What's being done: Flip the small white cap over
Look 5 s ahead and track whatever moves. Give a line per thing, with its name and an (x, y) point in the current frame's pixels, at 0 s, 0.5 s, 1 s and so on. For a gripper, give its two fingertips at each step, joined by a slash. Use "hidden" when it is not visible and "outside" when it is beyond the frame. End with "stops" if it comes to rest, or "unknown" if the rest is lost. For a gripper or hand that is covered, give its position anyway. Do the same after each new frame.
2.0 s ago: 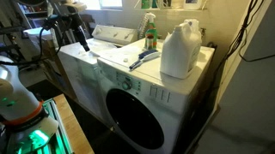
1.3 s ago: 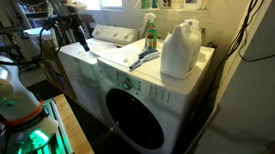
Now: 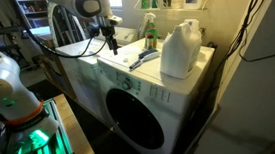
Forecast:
gripper: (116, 55)/(112, 50) (121, 54)/(116, 50) (121, 54)/(117, 50) (121, 54)/(115, 50) (121, 57)/(116, 52) (122, 59)/(117, 54) (124, 59)/(118, 55) (125, 59)/(119, 55) (126, 60)/(121, 56) (128, 60)/(122, 56) (128, 62)/(122, 58)

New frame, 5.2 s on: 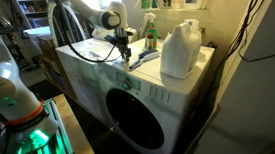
small white cap: (125, 60) (125, 59) (124, 58) (123, 54) (122, 49) (121, 47) (123, 55) (123, 59) (124, 60) (125, 61) (126, 61)
gripper: (128, 61)/(124, 58) (127, 60)/(125, 59) (125, 59)/(125, 58) (123, 56)/(122, 55) (122, 51)/(121, 49) (122, 49)/(121, 48) (122, 55)/(122, 54) (122, 60)/(121, 58) (123, 61)/(120, 56) (124, 61)/(120, 54) (124, 65)/(121, 58)

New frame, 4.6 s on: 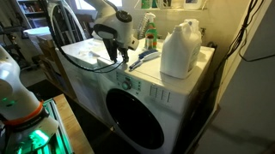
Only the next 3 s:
gripper: (124, 62)/(121, 55) (124, 66)/(121, 58) (125, 68)/(121, 61) (125, 68)/(120, 60) (123, 57)/(117, 51) (115, 43)/(109, 40) (107, 34)/(101, 32)

